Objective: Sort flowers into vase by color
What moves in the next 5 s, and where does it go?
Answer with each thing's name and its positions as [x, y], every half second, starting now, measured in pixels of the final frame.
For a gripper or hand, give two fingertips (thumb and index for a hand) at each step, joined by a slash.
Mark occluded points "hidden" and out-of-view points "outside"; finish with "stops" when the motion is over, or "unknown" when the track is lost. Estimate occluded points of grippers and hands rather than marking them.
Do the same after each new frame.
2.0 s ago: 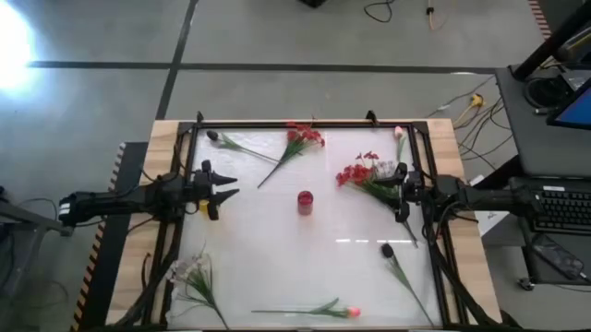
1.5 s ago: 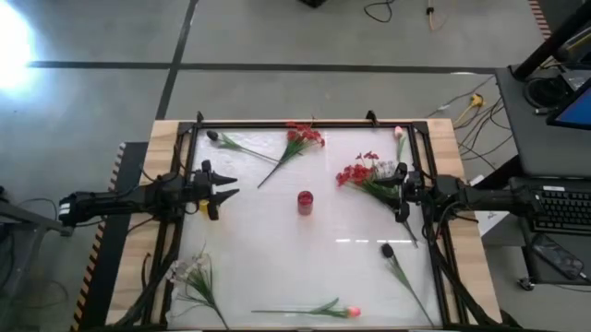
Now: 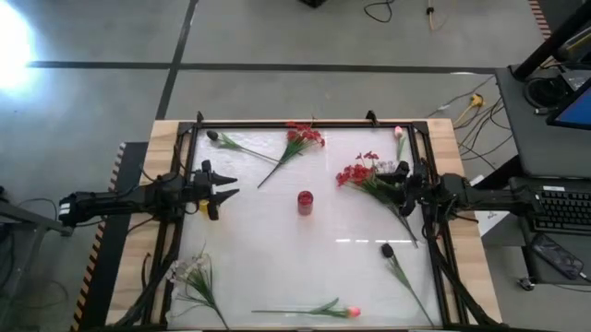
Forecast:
red flower bunch: [371, 185] [371, 185] [371, 185] [371, 185] [371, 185] [356, 173] [335, 131] [322, 118] [314, 136] [310, 144] [305, 152]
white flower bunch: [390, 190] [390, 190] [390, 190] [390, 190] [389, 190] [382, 189] stops
robot's right gripper: [371, 187]/[372, 179] [374, 186]/[378, 182] [374, 193]/[383, 189] [366, 195]/[374, 190] [368, 194]/[375, 190] [358, 180]/[358, 180] [338, 128]/[338, 128] [315, 133]/[315, 133] [312, 150]/[312, 150] [312, 154]/[312, 154] [303, 164]/[303, 163]

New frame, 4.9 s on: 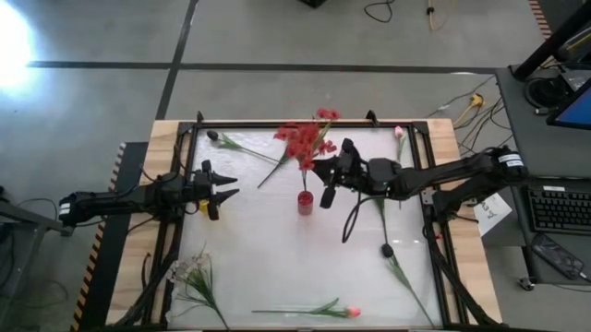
red flower bunch: [307, 150] [304, 161] [306, 175] [302, 163] [292, 170] stops
human hand: outside outside outside outside [586, 300]/[582, 291] [560, 275]/[560, 265] [542, 259]/[545, 247] [542, 259]/[545, 246] outside outside outside
robot's right gripper: [305, 161]/[305, 161] [307, 180]/[310, 173] [348, 185]/[353, 177] [362, 183]/[373, 180] [362, 183]/[373, 179] [357, 171]/[368, 167] [358, 174]/[366, 171] [368, 202]/[375, 199] [379, 226]/[384, 222] [383, 245]/[386, 240] [387, 266]/[391, 259]

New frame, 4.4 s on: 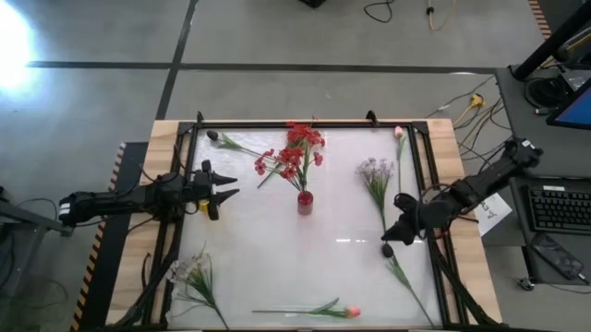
black tulip: [404, 278] [404, 278] [404, 278] [402, 279] [390, 274] [356, 222] [335, 178] [321, 166] [313, 167] [306, 177] [304, 183]
robot's right gripper: [382, 240]/[385, 236] [382, 260]/[386, 254] [391, 267]/[397, 260] [389, 265]/[393, 260] [368, 267]/[369, 267] [354, 206]/[354, 206] [332, 159]/[332, 159] [317, 147]/[317, 147] [308, 154]/[308, 154] [300, 167]/[300, 167] [300, 180]/[301, 172]

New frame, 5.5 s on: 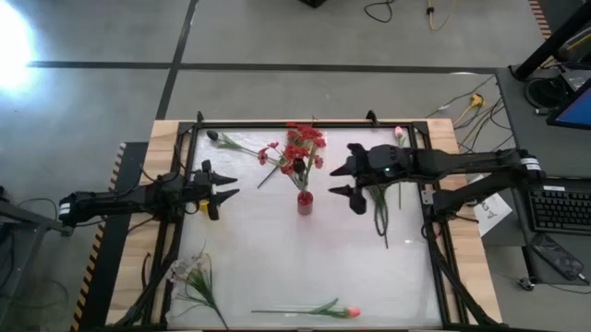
black tulip: [237, 147] [237, 147] [237, 147] [237, 147] [237, 147] [237, 147] [237, 147] [243, 133] [249, 119] [251, 105] [238, 91]
robot's left gripper: [238, 181]/[239, 190] [238, 181]/[239, 190] [237, 176]/[238, 185] [220, 160]/[218, 166] [208, 137]/[213, 135] [219, 145]/[225, 139] [232, 146]/[237, 140] [234, 148]/[238, 143] [238, 137]/[239, 137] [257, 93]/[257, 93] [243, 93]/[243, 93]
robot's right gripper: [329, 189]/[330, 175] [344, 184]/[345, 169] [333, 181]/[337, 170] [329, 176]/[334, 168] [331, 168]/[337, 159] [339, 166]/[344, 156] [346, 183]/[350, 173] [346, 187]/[350, 177] [346, 187]/[350, 177] [348, 171]/[352, 159] [350, 149]/[353, 136]

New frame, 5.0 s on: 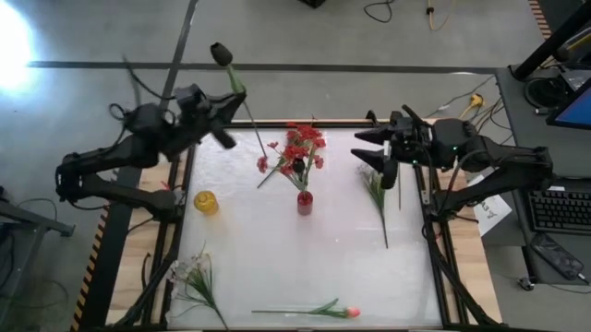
black tulip: [238, 91] [278, 144] [316, 177] [321, 184] [318, 185] [315, 186] [313, 184] [312, 183] [310, 183] [308, 187] [306, 189]
robot's left gripper: [243, 93]/[243, 93] [287, 150]/[287, 150] [323, 180]/[323, 180] [334, 189]/[334, 189] [329, 190]/[329, 190] [322, 183]/[322, 183] [318, 178]/[318, 178] [317, 177]/[317, 177] [313, 178]/[313, 178] [311, 183]/[312, 184] [298, 190]/[304, 200]
robot's right gripper: [350, 149]/[353, 136] [331, 156]/[333, 141] [352, 149]/[354, 133] [378, 155]/[377, 139] [380, 156]/[378, 141] [363, 159]/[363, 145] [360, 161]/[359, 147] [359, 161]/[359, 147] [359, 161]/[359, 147] [357, 162]/[357, 149] [352, 164]/[352, 151]

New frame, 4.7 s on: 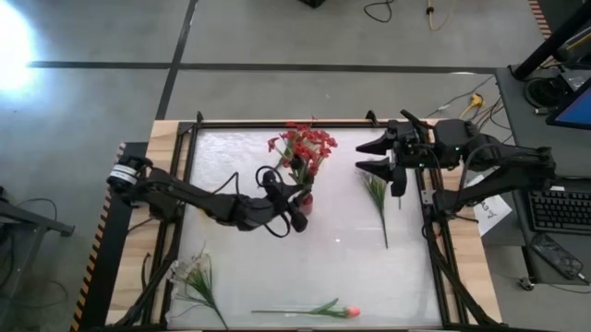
red flower bunch: [294, 149] [294, 149] [294, 149] [292, 150] [290, 151] [288, 152] [269, 154] [242, 128] [225, 82] [226, 68] [280, 95]
robot's left gripper: [308, 185]/[311, 189] [280, 189]/[287, 201] [271, 182]/[277, 190] [276, 162]/[280, 168] [278, 160]/[285, 168] [277, 165]/[277, 165] [255, 169]/[255, 169] [230, 149]/[230, 149] [213, 115]/[213, 115] [219, 106]/[219, 106] [273, 138]/[273, 138]
robot's right gripper: [354, 163]/[354, 150] [353, 164]/[353, 150] [356, 164]/[357, 151] [356, 163]/[357, 152] [356, 162]/[357, 151] [362, 164]/[363, 153] [372, 163]/[373, 152] [365, 168]/[367, 157] [355, 174]/[357, 162] [329, 165]/[329, 151] [308, 158]/[308, 141]

